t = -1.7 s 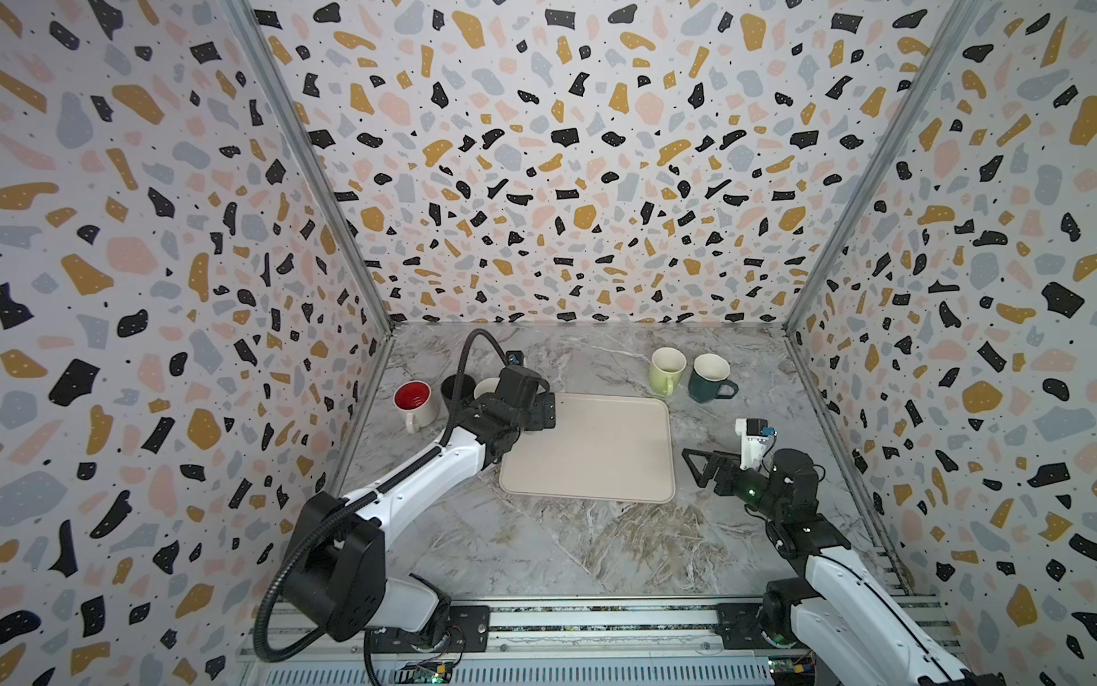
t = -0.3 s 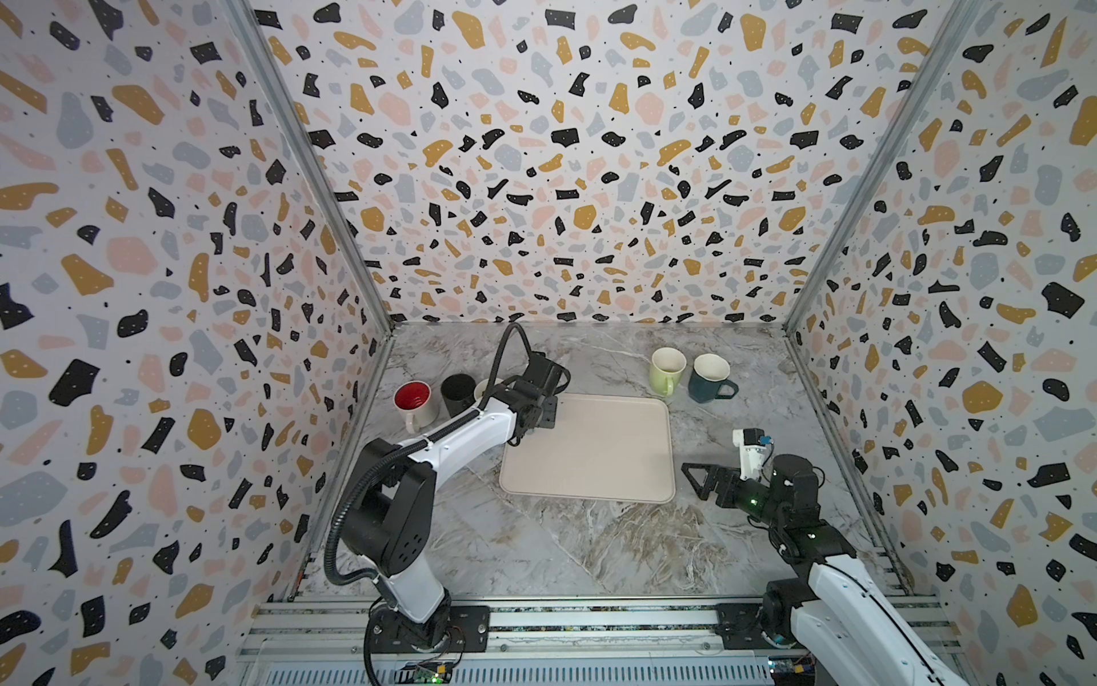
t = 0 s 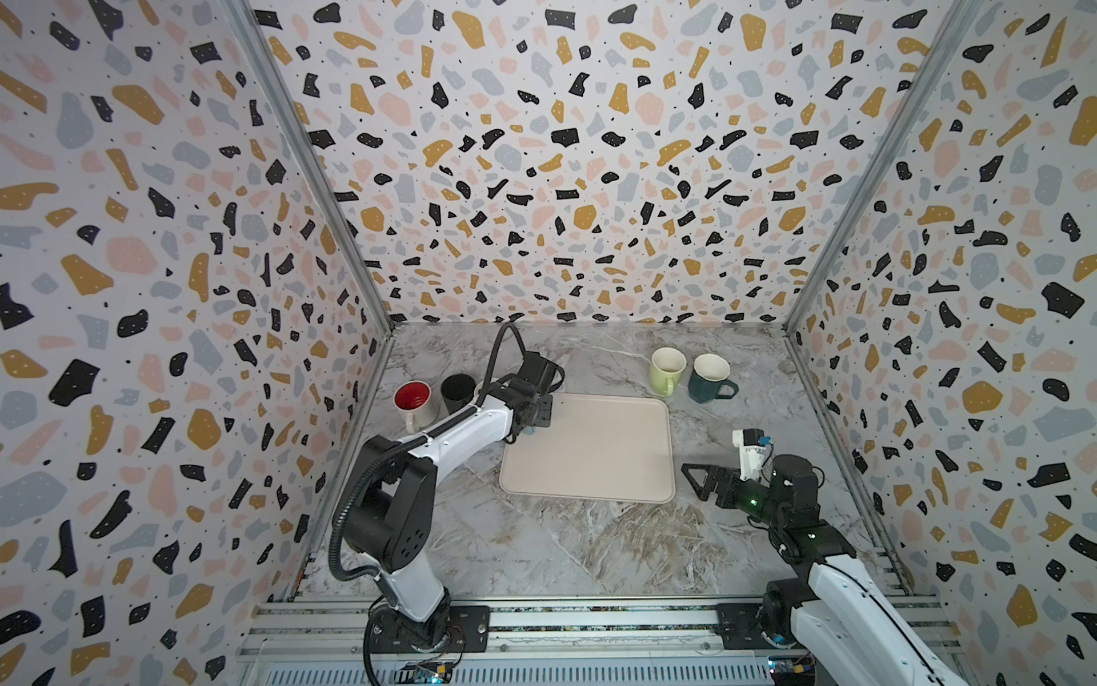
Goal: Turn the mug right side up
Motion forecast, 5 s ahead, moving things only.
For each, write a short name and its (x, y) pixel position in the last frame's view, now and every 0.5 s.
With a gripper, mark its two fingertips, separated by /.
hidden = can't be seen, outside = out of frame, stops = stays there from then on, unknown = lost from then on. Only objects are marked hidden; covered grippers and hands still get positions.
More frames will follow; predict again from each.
blue patterned mug with yellow interior: hidden hidden hidden hidden (564, 401) (580, 400) (598, 396) (616, 392) (633, 387) stops
robot's left gripper: (522, 408)/(539, 410) (525, 414)/(536, 415) (528, 414)/(535, 415) (540, 417)/(547, 418) (558, 421)/(564, 421) (572, 415)/(578, 415) (589, 413)/(594, 412) (606, 412)/(612, 411) (623, 410)/(628, 409) (629, 408)/(634, 407) (631, 407)/(636, 405)
robot's right gripper: (683, 467)/(711, 471) (683, 467)/(711, 471) (683, 468)/(710, 472) (681, 473)/(706, 478) (680, 474)/(703, 480) (678, 471)/(698, 478) (674, 466)/(688, 472) (658, 471)/(666, 471) (658, 454)/(663, 454) (657, 434)/(659, 435) (655, 423)/(656, 425)

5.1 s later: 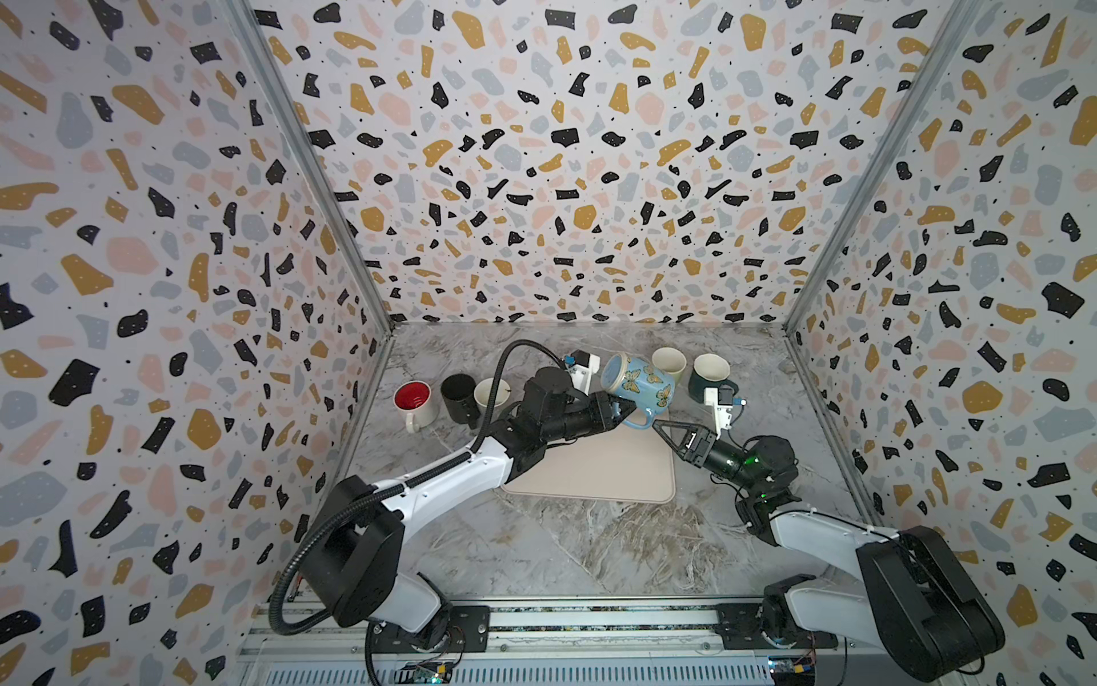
blue patterned mug with yellow interior: (639, 384) (646, 384) (653, 384) (653, 382) (653, 378) (647, 382) (643, 386) (652, 386) (663, 386) (675, 386) (701, 382)
robot's left gripper: (631, 408)/(636, 406) (639, 408)/(643, 406) (645, 411)/(650, 410) (647, 409)/(651, 408) (645, 408)/(650, 407) (639, 414)/(657, 411) (633, 419)/(662, 417) (632, 415)/(663, 414) (628, 414)/(660, 415) (623, 409)/(655, 410) (604, 405)/(635, 404)
robot's right gripper: (654, 422)/(655, 424) (651, 414)/(652, 416) (649, 415)/(649, 418) (650, 413)/(649, 415) (650, 408)/(649, 409) (649, 407)/(649, 408) (649, 410)/(650, 411) (659, 410)/(661, 411) (669, 408)/(671, 410) (679, 408)/(682, 410) (705, 398)/(710, 401)

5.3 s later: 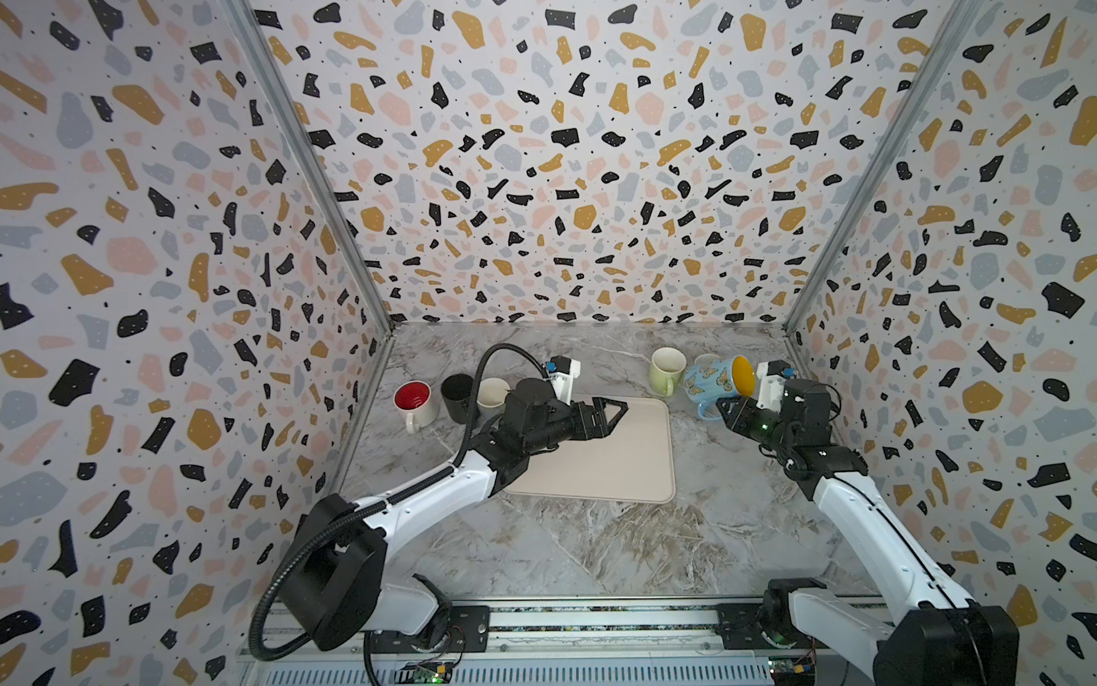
blue patterned mug with yellow interior: (720, 379) (749, 376) (763, 370) (771, 369) (780, 367) (768, 372) stops
robot's left gripper: (594, 408)/(625, 407) (578, 412)/(610, 410) (552, 419)/(589, 419) (543, 425)/(581, 425) (541, 423)/(580, 424) (539, 423)/(578, 424) (539, 423)/(578, 424) (529, 423)/(570, 424) (446, 408)/(493, 398) (433, 407)/(478, 401) (420, 415)/(467, 405)
robot's right gripper: (718, 400)/(725, 403) (744, 394)/(753, 397) (753, 391)/(762, 393) (761, 380)/(771, 382) (771, 379)/(780, 381) (765, 382)/(774, 385) (756, 380)/(773, 384) (750, 366)/(781, 376) (733, 403)/(764, 415) (752, 403)/(789, 417) (741, 413)/(780, 425)

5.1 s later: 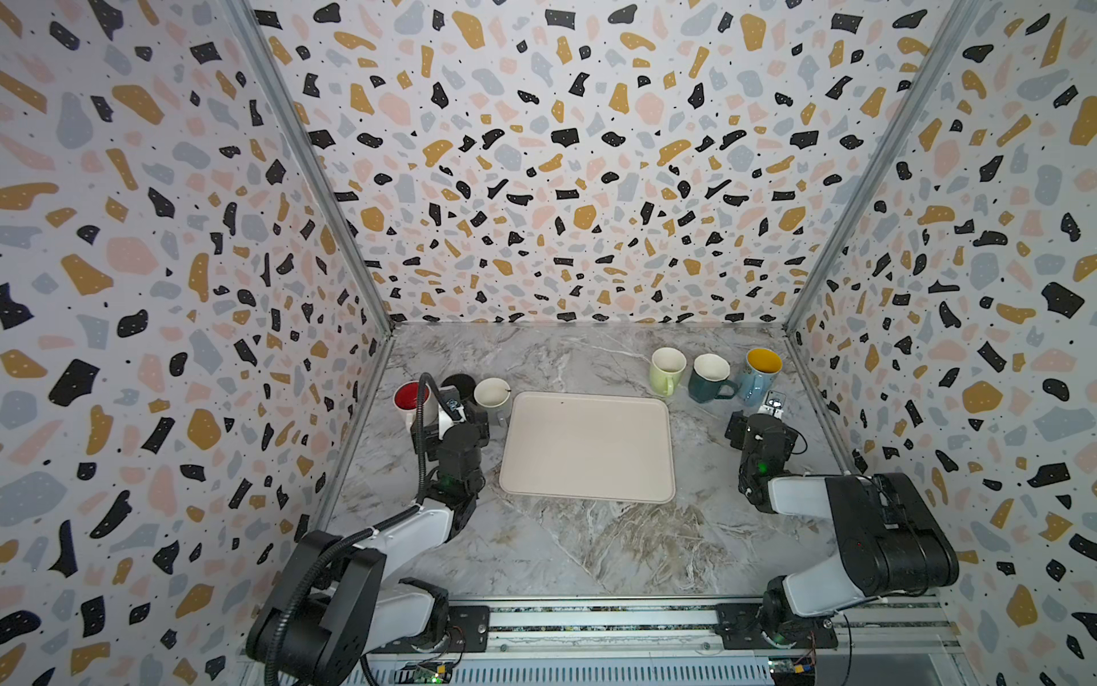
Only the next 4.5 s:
robot's left gripper: (420, 415)/(466, 405) (413, 431)/(458, 420) (408, 429)/(452, 416) (405, 444)/(451, 430) stops
robot's right gripper: (743, 413)/(782, 426) (744, 414)/(784, 426) (731, 419)/(772, 425) (725, 425)/(769, 429) (723, 420)/(768, 424) (724, 420)/(768, 424) (723, 418)/(768, 421) (725, 419)/(769, 422) (718, 416)/(761, 415) (712, 420)/(754, 417)

